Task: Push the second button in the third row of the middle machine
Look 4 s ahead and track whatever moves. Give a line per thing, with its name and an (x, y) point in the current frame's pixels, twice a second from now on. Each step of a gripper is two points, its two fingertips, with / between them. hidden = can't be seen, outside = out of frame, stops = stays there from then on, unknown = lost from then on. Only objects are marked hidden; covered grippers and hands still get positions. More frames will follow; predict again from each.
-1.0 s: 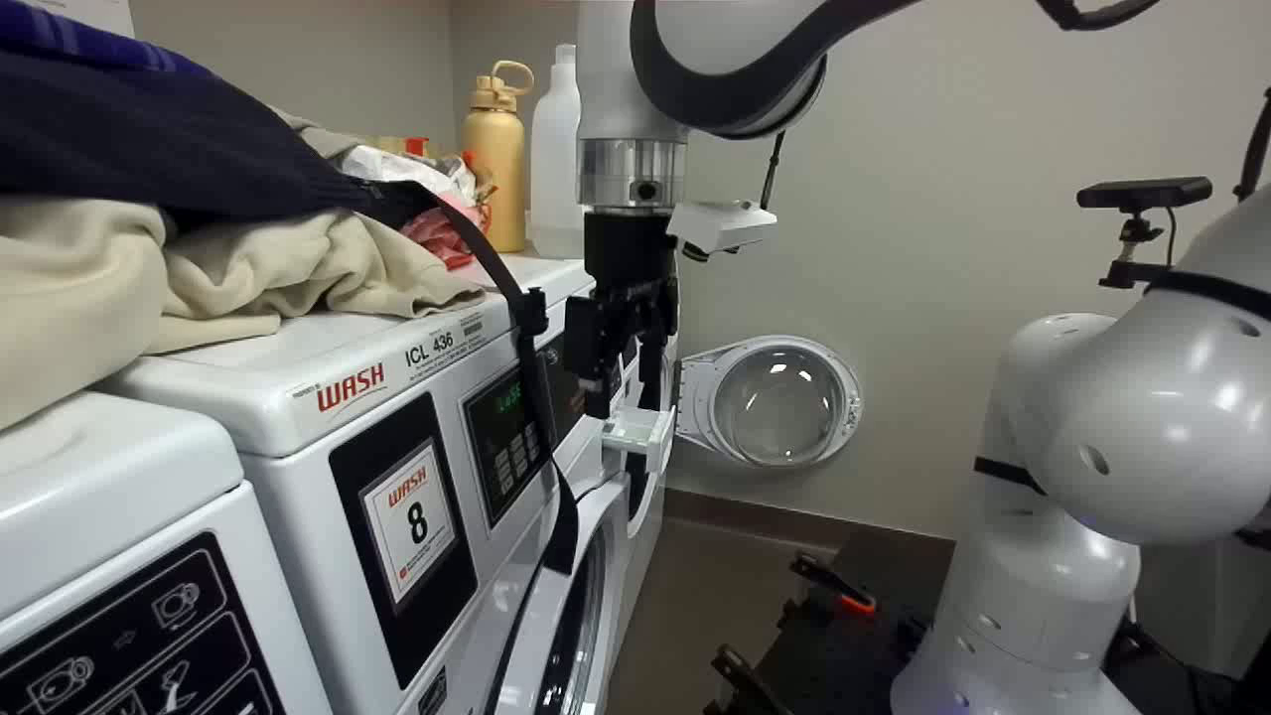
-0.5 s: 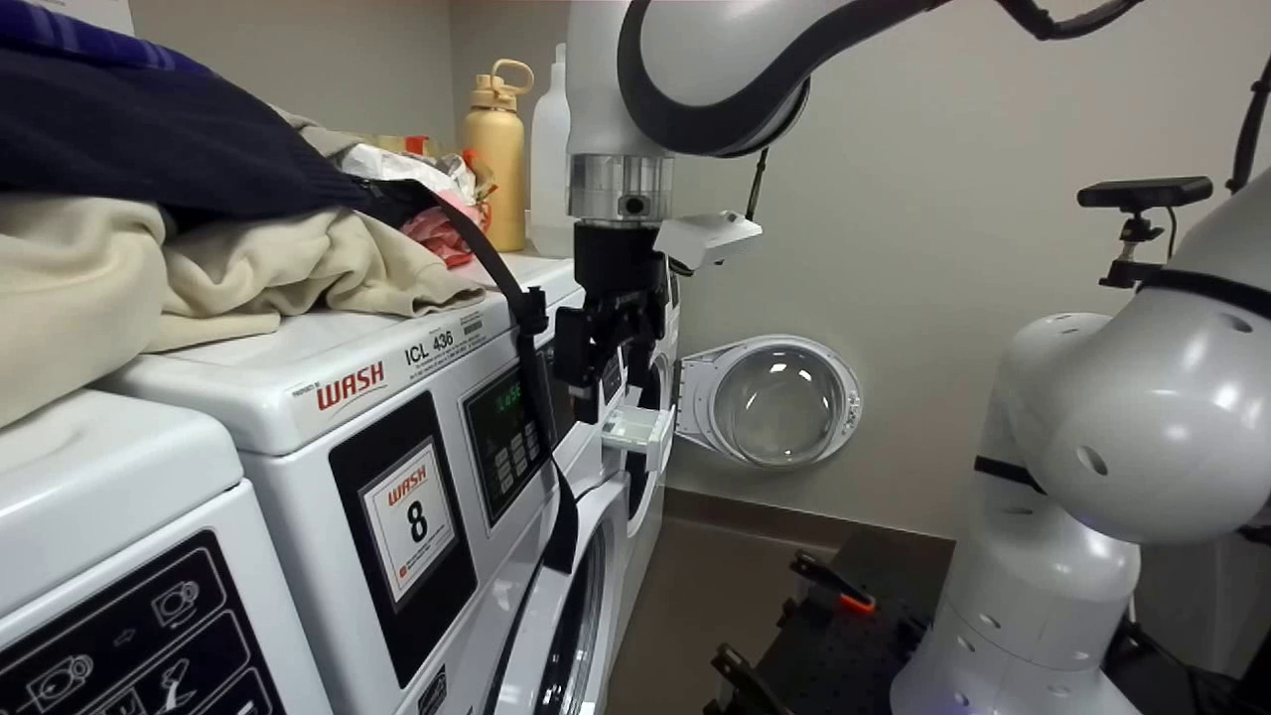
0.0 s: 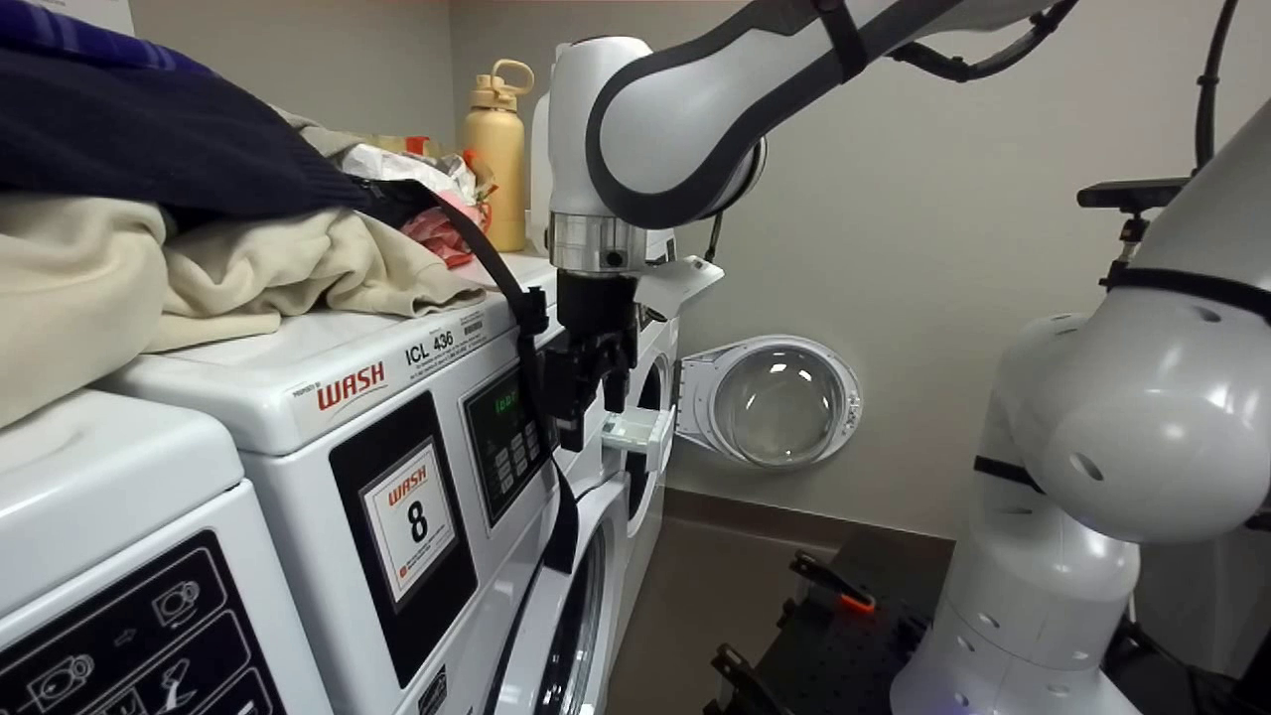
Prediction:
gripper: (610, 411)/(572, 445) (620, 411)/(598, 444) (617, 448)/(609, 466) (588, 467)/(587, 469) (560, 480)/(559, 482) (551, 468)/(550, 471) (530, 466)/(527, 469) stops

